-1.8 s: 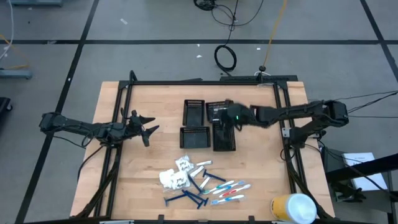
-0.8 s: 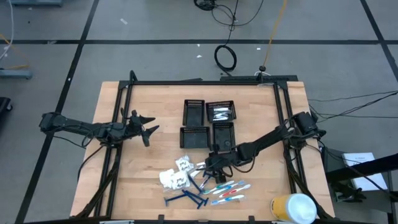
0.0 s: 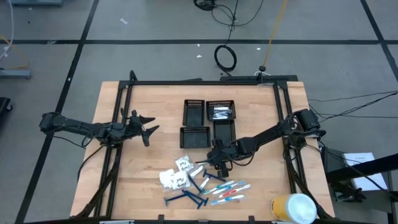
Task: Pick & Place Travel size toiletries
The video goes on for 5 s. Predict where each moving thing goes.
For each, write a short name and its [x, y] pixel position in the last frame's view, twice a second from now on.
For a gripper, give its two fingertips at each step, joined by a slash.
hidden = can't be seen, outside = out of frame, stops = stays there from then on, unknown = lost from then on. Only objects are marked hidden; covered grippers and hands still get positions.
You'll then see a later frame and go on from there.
small white toothpaste tube: [203, 164] [203, 163] [203, 163] [202, 163] [212, 133] [217, 109] [221, 109] [221, 111] stops
robot's left gripper: [156, 119]/[160, 126] [156, 119]/[160, 126] [156, 119]/[160, 126] [156, 119]/[160, 126] [156, 119]/[160, 126] [156, 119]/[160, 126] [156, 119]/[160, 126] [156, 119]/[160, 126] [157, 119]/[160, 126] [157, 118]/[159, 122] [167, 133]/[166, 140]
robot's right gripper: [209, 165]/[208, 159] [210, 164]/[209, 159] [210, 163]/[210, 161] [209, 164]/[209, 162] [219, 135]/[219, 133] [222, 114]/[223, 112] [224, 112]/[226, 110] [218, 124]/[220, 119] [226, 167]/[224, 161] [229, 166]/[228, 160] [234, 161]/[232, 156]

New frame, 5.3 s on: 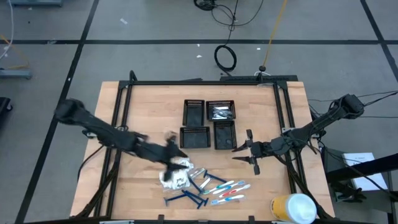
small white toothpaste tube: [197, 172] hidden hidden hidden [218, 163] [222, 156] [225, 153] [225, 153] [223, 151] [223, 128] [223, 115]
robot's left gripper: [191, 158]/[190, 167] [199, 169]/[201, 177] [197, 170]/[199, 175] [201, 177]/[201, 178] [214, 161]/[214, 163] [223, 153]/[222, 154] [225, 153]/[225, 154] [226, 153]/[225, 154] [227, 145]/[227, 151] [195, 131]/[198, 142] [174, 122]/[177, 127]
robot's right gripper: [233, 157]/[232, 152] [233, 158]/[232, 152] [233, 157]/[232, 153] [233, 157]/[232, 153] [230, 156]/[229, 152] [223, 161]/[222, 153] [217, 159]/[217, 147] [217, 157]/[216, 153] [215, 154]/[215, 153] [217, 138]/[217, 138] [222, 107]/[222, 107]

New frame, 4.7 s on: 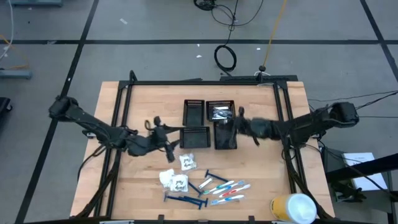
robot's left gripper: [182, 127]/[186, 135] [173, 121]/[176, 126] [173, 120]/[176, 125] [176, 128]/[179, 133] [176, 128]/[179, 133] [176, 127]/[179, 133] [176, 127]/[179, 133] [187, 149]/[188, 155] [204, 179]/[204, 187] [202, 179]/[203, 185] [198, 175]/[199, 181]
robot's right gripper: [218, 122]/[218, 121] [221, 109]/[222, 108] [220, 111]/[223, 105] [213, 133]/[212, 124] [219, 124]/[222, 118] [227, 108]/[231, 104] [214, 121]/[215, 116] [218, 162]/[216, 155] [217, 157]/[216, 150] stops

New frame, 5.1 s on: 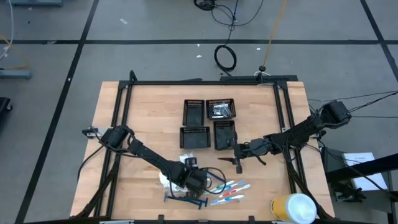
small white toothpaste tube: hidden hidden hidden hidden [200, 162] [203, 136] [204, 124] [203, 124] [204, 123] [206, 122] [208, 121]
robot's left gripper: [199, 174]/[199, 181] [201, 175]/[201, 182] [197, 181]/[197, 182] [198, 175]/[198, 176] [201, 167]/[201, 168] [206, 136]/[205, 137] [204, 124]/[204, 125] [204, 123]/[204, 125] [204, 119]/[203, 120] [207, 125]/[207, 126] [207, 121]/[207, 122]
robot's right gripper: [217, 158]/[216, 151] [217, 158]/[216, 151] [217, 158]/[217, 151] [217, 157]/[216, 149] [217, 156]/[216, 149] [212, 135]/[214, 128] [209, 124]/[212, 114] [204, 124]/[206, 112] [204, 129]/[206, 118] stops

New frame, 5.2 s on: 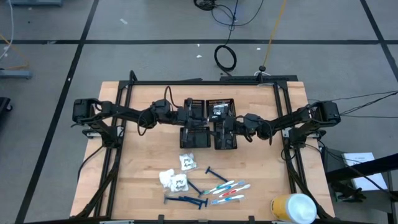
small white toothpaste tube: [208, 120] [214, 123] [214, 123] [214, 121] [214, 117] [217, 112] stops
robot's left gripper: [208, 121]/[207, 122] [214, 125]/[214, 126] [214, 123]/[213, 124] [213, 124]/[213, 125] [214, 112]/[215, 120] [211, 98]/[214, 110] [209, 101]/[213, 112] [200, 99]/[203, 110] [177, 104]/[180, 114] [168, 101]/[171, 110] [168, 101]/[171, 110]
robot's right gripper: [204, 130]/[205, 120] [204, 130]/[205, 121] [204, 130]/[205, 121] [205, 127]/[205, 125] [206, 123]/[207, 121] [219, 106]/[220, 105] [217, 111]/[222, 103] [210, 122]/[212, 113] [227, 156]/[221, 145] [229, 184]/[225, 173] [243, 203]/[240, 194]

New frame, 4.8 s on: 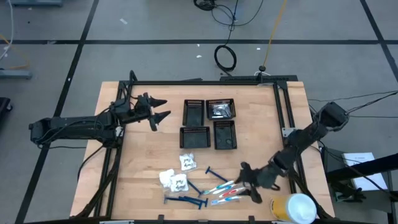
wrapped blue and white toothbrush: [228, 199] [227, 201] [227, 202] [227, 203] [226, 197] [223, 181] [217, 138] [222, 130] stops
robot's right gripper: [237, 196]/[234, 186] [240, 200]/[238, 193] [237, 201]/[236, 194] [242, 197]/[242, 193] [241, 202]/[241, 202] [232, 186]/[232, 186] [223, 137]/[223, 137] [225, 135]/[225, 135] [223, 137]/[225, 135] [221, 136]/[225, 131] [222, 143]/[224, 139]

